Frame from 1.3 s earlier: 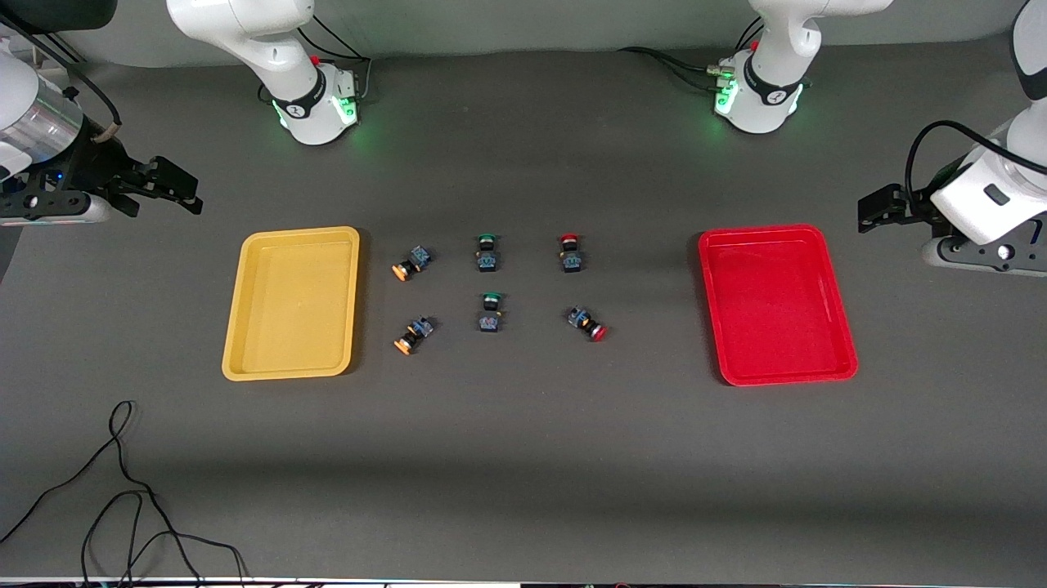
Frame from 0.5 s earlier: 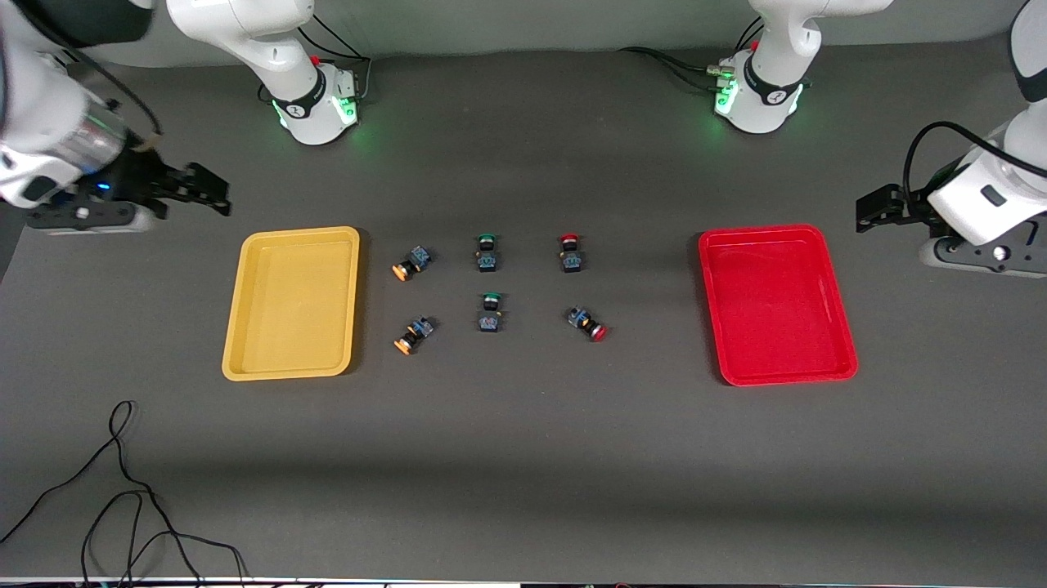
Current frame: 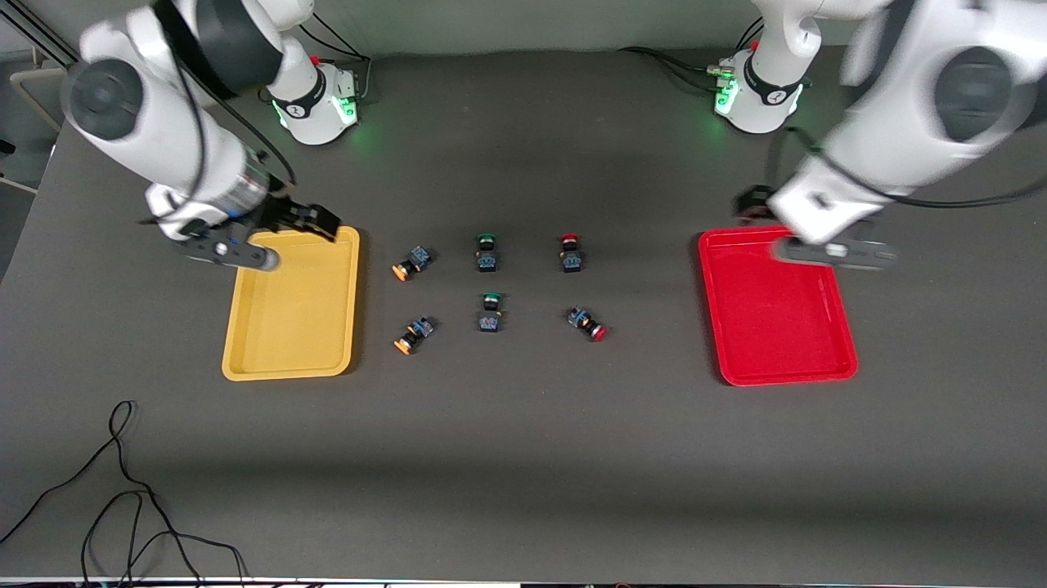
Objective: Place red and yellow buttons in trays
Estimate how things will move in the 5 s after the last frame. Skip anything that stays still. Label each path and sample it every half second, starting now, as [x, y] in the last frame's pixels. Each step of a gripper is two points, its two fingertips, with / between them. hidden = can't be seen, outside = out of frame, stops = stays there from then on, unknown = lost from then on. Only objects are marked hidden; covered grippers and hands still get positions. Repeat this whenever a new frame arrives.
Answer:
yellow push button: [411, 263] [411, 263] [411, 263] [411, 263] [411, 263] [404, 269] [326, 270] [280, 273] [285, 281] stops
red push button: [571, 253] hidden hidden hidden hidden hidden hidden [701, 276] [762, 306] [755, 313] [751, 317]
robot's left gripper: [750, 222]/[811, 226] [589, 210]/[643, 208] [556, 231]/[604, 229] [554, 262]/[597, 259] [558, 271]/[598, 266] [564, 268]/[582, 266] [591, 280]/[609, 276] [702, 294]/[723, 291] [751, 322]/[771, 322] [745, 325]/[776, 325] [734, 318]/[784, 314]
robot's right gripper: [279, 227]/[331, 236] [368, 252]/[408, 270] [387, 255]/[421, 276] [394, 254]/[426, 276] [404, 259]/[422, 271] [401, 264]/[415, 273] [323, 269]/[338, 279] [275, 274]/[290, 283] [284, 280]/[298, 288] [284, 275]/[306, 290] [285, 292]/[317, 315]

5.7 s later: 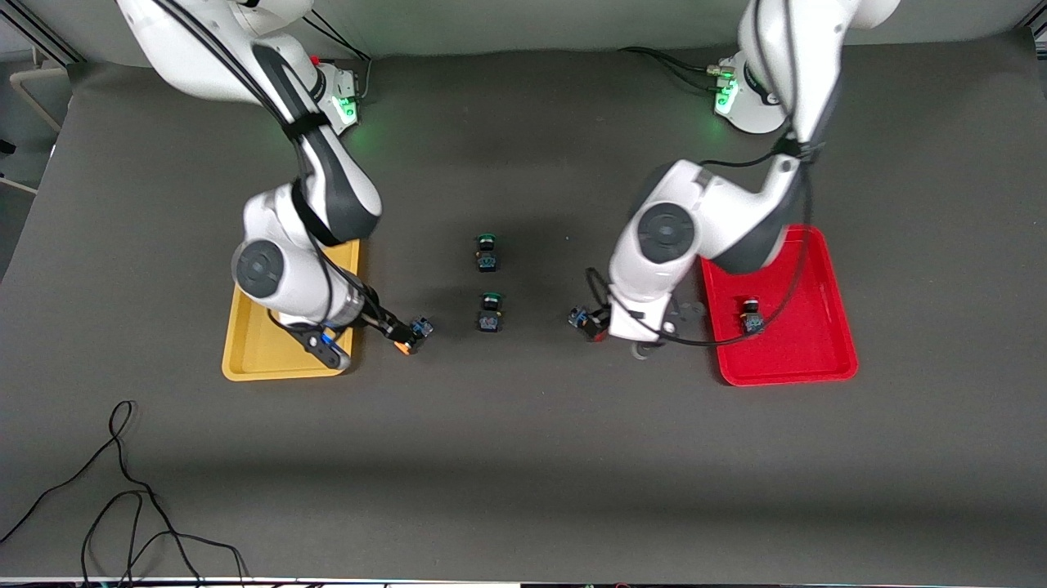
yellow push button: [414, 335] [414, 335] [398, 333] [333, 326] [304, 327] stops
red push button: [586, 323] hidden hidden hidden hidden [799, 301] [811, 307] stops
robot's left gripper: [596, 329]/[633, 301] [566, 336]/[593, 304] [578, 332]/[589, 318] [605, 330]/[617, 319] [706, 297]/[723, 292] [808, 303]/[825, 301] [807, 307]/[823, 306] [811, 308]/[858, 307] [863, 268]/[922, 268] [875, 225]/[942, 228] [864, 210]/[932, 215]
robot's right gripper: [376, 307]/[409, 333] [401, 317]/[428, 341] [413, 325]/[423, 334] [320, 319]/[332, 328] [307, 317]/[319, 324] [304, 322]/[315, 329] [294, 318]/[321, 336] [257, 309]/[294, 326] [180, 237]/[230, 243] [173, 228]/[227, 229] [173, 227]/[227, 228]

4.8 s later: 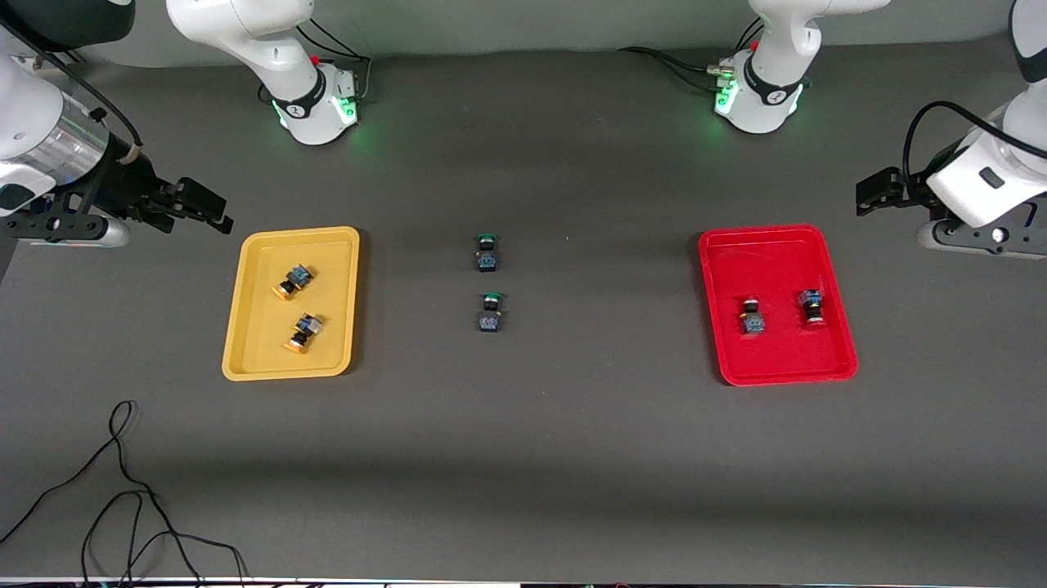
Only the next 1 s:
robot's right gripper: [174, 227]/[228, 228] [164, 229]/[220, 230] [150, 231]/[210, 229]

